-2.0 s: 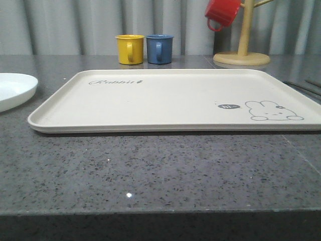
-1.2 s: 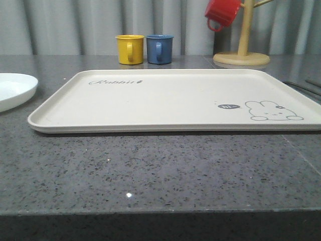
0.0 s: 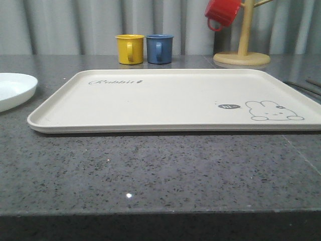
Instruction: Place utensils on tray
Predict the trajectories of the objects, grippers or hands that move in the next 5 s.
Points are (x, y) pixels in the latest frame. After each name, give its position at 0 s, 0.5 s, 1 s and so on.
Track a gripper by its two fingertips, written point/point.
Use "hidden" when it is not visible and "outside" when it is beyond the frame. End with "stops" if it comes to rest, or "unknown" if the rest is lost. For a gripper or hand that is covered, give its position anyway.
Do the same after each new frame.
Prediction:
white plate: (15, 91) (15, 91) (15, 91) (15, 91) (15, 91) (15, 91) (16, 91) (17, 91) (31, 51) (89, 34) (115, 87)
left gripper: outside outside outside outside outside (21, 106)/(9, 96) (15, 109)/(7, 99) (9, 112)/(4, 101) (32, 59)/(25, 50) (120, 35)/(112, 27) (148, 90)/(135, 80)

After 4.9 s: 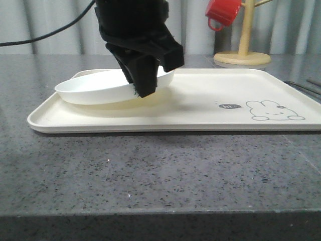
white plate: (115, 86) (116, 92) stops
metal fork: (304, 88) (304, 88) (304, 88) (304, 88) (304, 88) (304, 88) (304, 88) (304, 88) (304, 88) (306, 82) (294, 51)
left gripper: (146, 95)/(135, 84) (156, 68)/(134, 59) outside outside outside outside outside outside outside outside outside
right gripper: outside outside outside outside outside outside outside outside (314, 93)/(320, 94) (317, 91)/(320, 92) (300, 57)/(302, 58)

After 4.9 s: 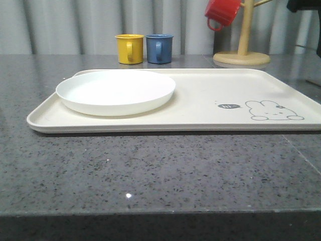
metal fork: (309, 49) (230, 61) (221, 74) (213, 87) (207, 98) stops
pair of metal chopsticks: (314, 83) (314, 83) (314, 83) (314, 83) (314, 83) (314, 83) (314, 83) (316, 83) (312, 66) (272, 76) (242, 100)
right gripper: (319, 56)/(320, 57) (216, 60)/(223, 60) (237, 48)/(248, 49) (262, 37)/(276, 37) (282, 27)/(299, 27) outside outside outside (314, 61)/(320, 62) (267, 78)/(275, 79) (236, 101)/(246, 102)

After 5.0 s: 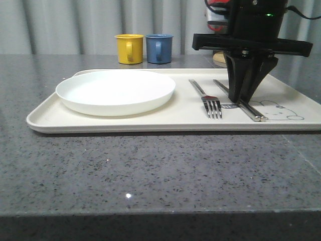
metal spoon: hidden hidden hidden hidden hidden hidden hidden hidden (301, 67) (291, 84) (283, 98)
right gripper: (234, 102)/(244, 103) (233, 100)/(246, 102) (231, 99)/(247, 100) (283, 74)/(303, 74) outside outside outside outside (289, 63)/(296, 64) (279, 79)/(286, 80) (269, 93)/(279, 93)

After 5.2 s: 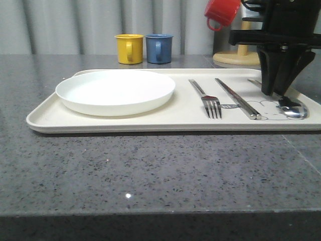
right gripper: (267, 95)/(280, 95) (277, 34)/(293, 35) outside outside outside outside outside outside outside outside outside

